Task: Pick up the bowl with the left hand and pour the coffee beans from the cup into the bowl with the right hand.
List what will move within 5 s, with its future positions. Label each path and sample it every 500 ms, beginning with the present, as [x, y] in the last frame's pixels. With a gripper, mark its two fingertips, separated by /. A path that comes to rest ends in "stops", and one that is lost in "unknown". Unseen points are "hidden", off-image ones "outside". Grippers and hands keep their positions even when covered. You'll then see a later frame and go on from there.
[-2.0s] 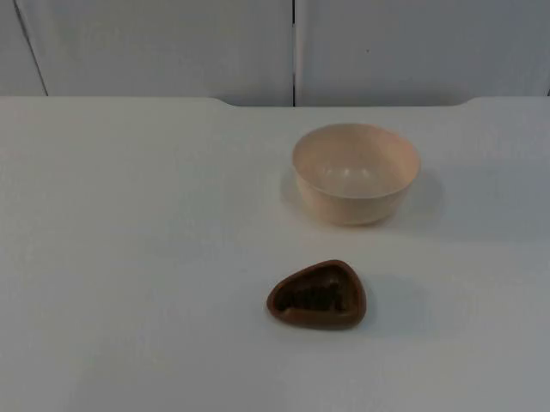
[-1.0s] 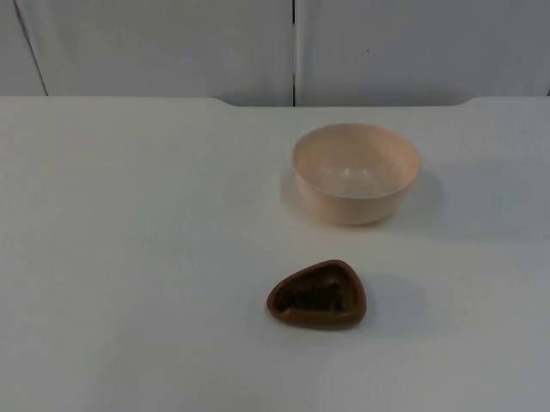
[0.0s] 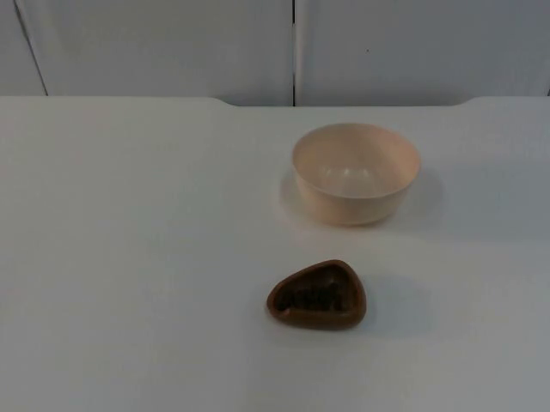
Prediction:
robot's left gripper: outside outside outside outside outside outside [251, 47]/[336, 41] [262, 93]/[339, 86] [245, 127]/[311, 105] [252, 158]/[316, 144] [254, 167]/[312, 156]

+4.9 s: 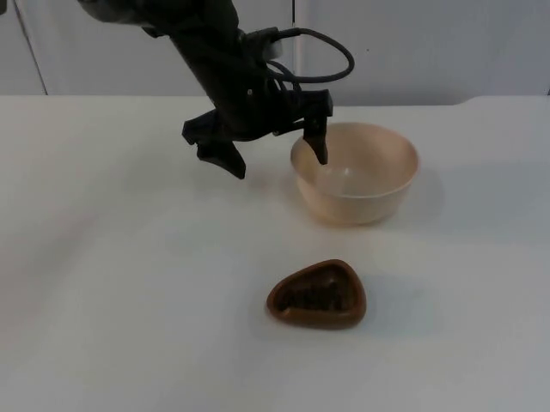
peach plastic bowl: [356, 173] [356, 173] [356, 173] [353, 178] [362, 105] [324, 113] [283, 139] [230, 179] [187, 245] [161, 310] [160, 312]
robot's left gripper: [252, 169]/[314, 157] [264, 166]/[316, 158] [283, 165]/[310, 161] [295, 164]/[297, 164] [296, 98]/[297, 98] [257, 96]/[258, 96] [216, 115]/[217, 115] [153, 154]/[154, 154] [96, 234]/[97, 234] [79, 281]/[80, 281] [78, 283]/[79, 283]

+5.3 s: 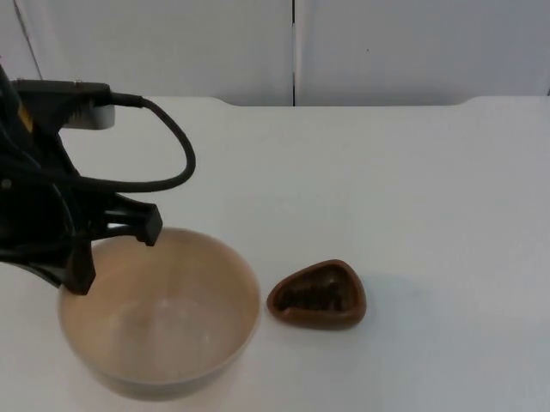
peach plastic bowl: [159, 313] [178, 318] [181, 313] [185, 309] stops
robot's left gripper: [80, 282]/[82, 282] [98, 285]/[100, 285] [101, 279]/[103, 279] [104, 278]/[106, 278] stops
robot's right gripper: outside outside outside [460, 88]/[535, 90] [339, 125]/[421, 116] [356, 165]/[440, 152] [338, 213]/[412, 198] [335, 244]/[402, 230] [335, 279]/[400, 269] [334, 267]/[393, 258] [337, 262]/[393, 251]

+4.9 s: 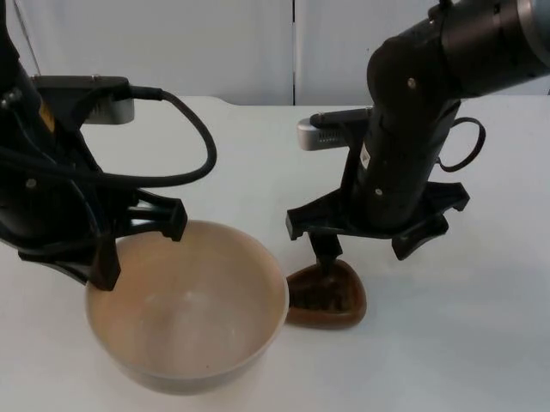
peach plastic bowl: [187, 307] [188, 307] [188, 306] [188, 306] [188, 306] [188, 305] [188, 305] [190, 303] [194, 294] stops
brown wooden cup: [318, 296] [318, 296] [318, 295] [318, 295] [319, 292] [320, 287] [351, 227] [403, 151] [465, 136] [399, 125] [333, 114]
coffee beans: [313, 299] [313, 299] [313, 299] [313, 299] [314, 295] [316, 289] [346, 229] [398, 154] [456, 141] [392, 131] [327, 121]
robot's left gripper: [106, 278]/[107, 278] [106, 278]/[107, 278] [107, 277]/[108, 277] [107, 277]/[108, 277] [107, 277]/[108, 277] [107, 276]/[108, 276] [107, 276]/[109, 276] [108, 275]/[109, 275] [112, 270]/[114, 270] stops
robot's right gripper: [337, 262]/[393, 251] [336, 265]/[392, 255] [339, 282]/[386, 273] [345, 280]/[379, 274] [347, 279]/[373, 274] [353, 275]/[362, 273] [387, 214]/[396, 211] [444, 129]/[454, 125] [498, 114]/[508, 109] [437, 130]/[447, 123] [339, 91]/[349, 84]

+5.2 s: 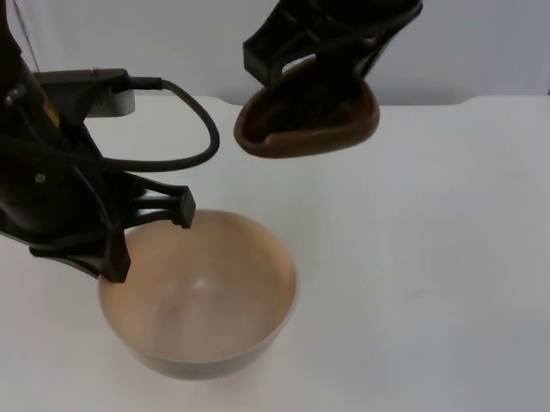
brown wooden cup: [307, 109] [302, 96] [297, 84] [286, 69] [266, 51] [250, 35] [247, 24] [244, 14] [253, 25] [279, 41] [306, 65]
coffee beans: [302, 117] [294, 109] [287, 101] [275, 93] [255, 85] [234, 124] [218, 232] [203, 340] [205, 339] [206, 337] [208, 335]
robot's right gripper: [341, 81]/[350, 74] [322, 32]/[330, 21] [314, 29]/[320, 16] outside outside outside outside outside outside outside [327, 0]/outside

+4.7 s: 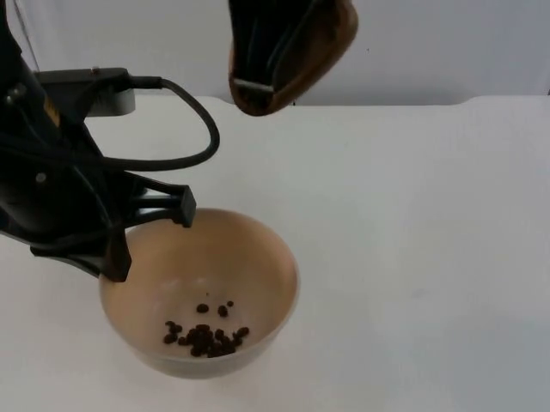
peach plastic bowl: [199, 292] [200, 290] [200, 290] [198, 287] [183, 277] [169, 267] [160, 258] [159, 252] [157, 245] stops
brown wooden cup: [291, 46] [316, 78] [322, 85] [330, 82] [337, 104] [345, 125] [351, 158] [356, 209] [362, 260] [363, 275] [363, 276]
coffee beans: [207, 336] [208, 334] [208, 334] [205, 330] [193, 316] [180, 301] [172, 290] [171, 284] [169, 278] stops
robot's left gripper: [118, 269]/[119, 269] [119, 268]/[120, 268] [119, 267]/[120, 267] [117, 266]/[119, 266] [71, 232]/[73, 232] [84, 235]/[85, 235] [91, 249]/[92, 249] [90, 240]/[91, 239] [88, 240]/[89, 239] [88, 236]/[90, 236] [84, 236]/[94, 234]
robot's right gripper: outside [336, 31]/[343, 20] [350, 62]/[358, 56] [356, 60]/[364, 54] [407, 38]/[415, 34] [390, 85]/[399, 82] [384, 147]/[392, 144] [390, 217]/[398, 214] [393, 245]/[401, 242] [394, 260]/[402, 257] [387, 263]/[409, 255]

